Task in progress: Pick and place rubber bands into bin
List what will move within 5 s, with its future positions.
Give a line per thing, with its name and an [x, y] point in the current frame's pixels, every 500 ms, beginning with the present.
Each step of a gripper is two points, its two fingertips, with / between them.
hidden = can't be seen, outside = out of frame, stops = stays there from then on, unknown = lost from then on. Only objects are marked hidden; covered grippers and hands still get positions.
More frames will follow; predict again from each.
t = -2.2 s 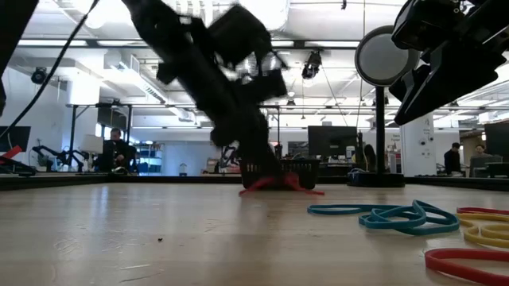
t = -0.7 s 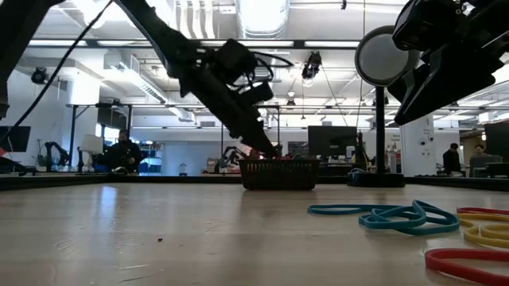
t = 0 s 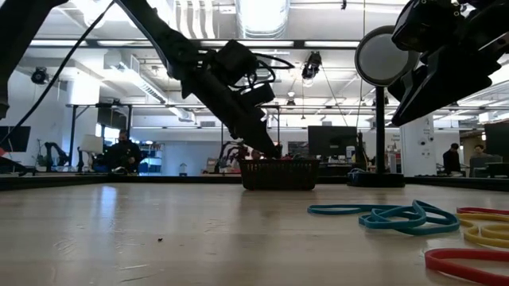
teal rubber band: [412, 218] [412, 218] [414, 219] [409, 219] [403, 203] [366, 164] [310, 115] [284, 129] [275, 153] [279, 158] hidden
robot's left gripper: [274, 155]/[276, 156] [275, 110]/[275, 108] [244, 77]/[237, 72] [234, 95]/[227, 89] [232, 97]/[225, 91] [229, 101]/[222, 96] stops
robot's right gripper: [403, 121]/[396, 124] [396, 118]/[386, 123] [452, 208]/[430, 212] [436, 211]/[420, 214] [399, 193]/[399, 193] [334, 78]/[334, 78] [287, 58]/[287, 58] [273, 93]/[273, 93] [267, 147]/[267, 147] [270, 165]/[270, 165] [266, 150]/[267, 149]

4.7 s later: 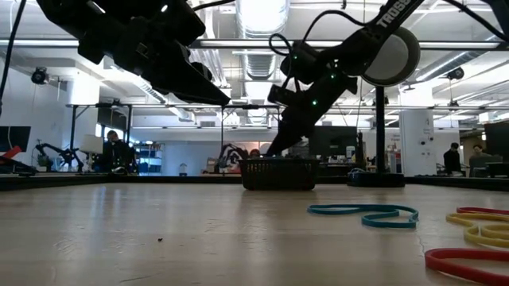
teal rubber band: [366, 214] [366, 214] [366, 214] [366, 214] [366, 214] [366, 213] [357, 193] [314, 127] [292, 107] [282, 144] [288, 158]
robot's left gripper: [229, 102]/[222, 97] [228, 103]/[221, 98] [232, 97]/[225, 91] [236, 95]/[230, 90] [242, 109]/[237, 105] [248, 115]/[243, 112] [221, 97]/[214, 91] [211, 108]/[203, 101] stops
robot's right gripper: [267, 156]/[267, 156] [271, 137]/[272, 137] [335, 91]/[326, 102] [381, 122]/[362, 130] [373, 209]/[358, 209] [364, 236]/[359, 234] [343, 187]/[343, 187] [303, 87]/[303, 87] [281, 87]/[281, 87] [270, 127]/[270, 127] [269, 158]/[269, 158]

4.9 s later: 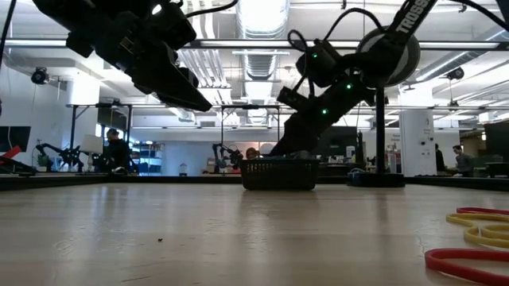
yellow rubber band: [485, 229] [485, 229] [485, 229] [485, 229] [485, 229] [485, 229] [485, 229] [475, 232] [488, 245] [412, 226] [335, 208]
red rubber band: [487, 212] [487, 212] [487, 212] [487, 212] [487, 212] [487, 212] [487, 212] [483, 208] [455, 233] [386, 213] [317, 193]
robot's left gripper: [209, 108]/[202, 102] [210, 108]/[202, 101] [209, 111]/[202, 104] [209, 114]/[202, 107] [213, 113]/[206, 105] [286, 95]/[268, 80] [279, 115]/[261, 101] [253, 127]/[232, 113] [232, 97]/[208, 78] [206, 82]/[182, 65] [193, 76]/[172, 60]
robot's right gripper: [269, 156]/[269, 156] [264, 152]/[265, 152] [261, 132]/[263, 132] [301, 91]/[297, 96] [389, 86]/[370, 102] [460, 132]/[433, 146] outside outside outside/[473, 275] [392, 262]/[391, 262] [284, 188]/[284, 188]

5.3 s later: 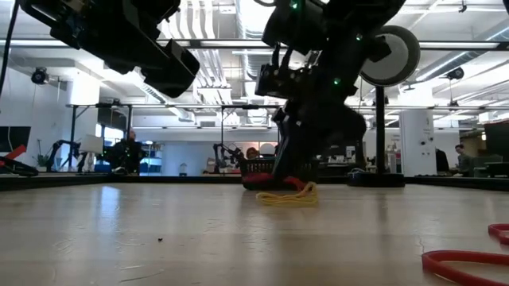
yellow rubber band: [289, 197] [286, 197] [285, 199] [285, 199] [285, 199] [285, 199] [286, 197] [286, 195] [290, 160] [295, 103] [259, 130]
red rubber band: [275, 181] [276, 198] stops
robot's left gripper: [192, 80]/[171, 66] [192, 80]/[171, 66] [197, 92]/[178, 80] [242, 115]/[230, 108] [269, 183]/[263, 191] [262, 188]/[256, 194] [265, 195]/[262, 198] [270, 193]/[269, 193] [277, 158]/[277, 158] [276, 74]/[276, 74] [268, 96]/[268, 96]
robot's right gripper: [276, 180]/[276, 180] [291, 180]/[283, 178] [372, 158]/[344, 160] [488, 204]/[434, 200] [505, 221]/[450, 215] [497, 226]/[450, 220] [492, 223]/[450, 218] [493, 224]/[453, 220] [485, 224]/[450, 220] [478, 222]/[449, 218] [469, 222]/[442, 218]

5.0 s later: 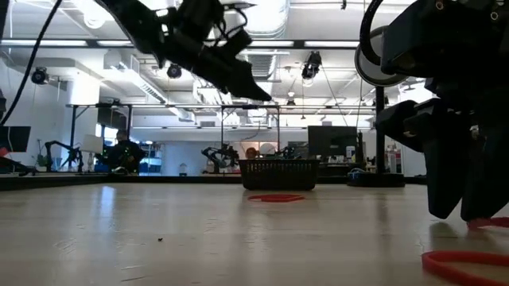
yellow rubber band: [259, 130] [286, 157] [290, 158] [294, 158] stops
red rubber band: [472, 256] [472, 255] [472, 256] [472, 256] [472, 257] [465, 238] [375, 163] [292, 122] [271, 129] [271, 132] [276, 142]
robot's left gripper: [268, 96]/[268, 96] [279, 148]/[279, 148] [291, 154]/[292, 154] [280, 127]/[283, 126] [254, 90]/[254, 85] [228, 91]/[225, 84] [218, 111]/[215, 105] [213, 117]/[209, 110] [209, 122]/[205, 115] stops
robot's right gripper: [469, 222]/[442, 218] [468, 225]/[445, 221] [469, 225]/[445, 221] [485, 231]/[460, 227] outside [457, 212]/[457, 212] [341, 90]/[341, 90] [278, 65]/[278, 65] [275, 90]/[275, 90] [273, 97]/[273, 97] [277, 114]/[277, 114]

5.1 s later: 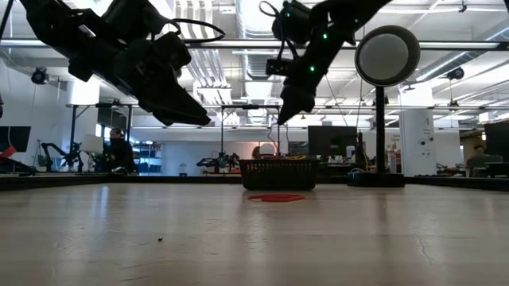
red rubber band: [278, 145] [280, 149] [283, 154] [286, 158] [287, 157] [286, 157] [285, 160] hidden hidden hidden hidden
robot's left gripper: [209, 122]/[206, 115] [210, 123]/[207, 116] [216, 112]/[214, 104] [216, 111]/[214, 103] [217, 117]/[215, 109] [223, 139]/[221, 133] [224, 135]/[222, 129] stops
robot's right gripper: [278, 122]/[278, 122] [278, 150]/[278, 150] [294, 168]/[294, 168] [286, 158]/[285, 158] [284, 138]/[283, 138] [290, 150]/[286, 150] [294, 162]/[290, 160] [293, 162]/[293, 161] [289, 157]/[289, 157] stops

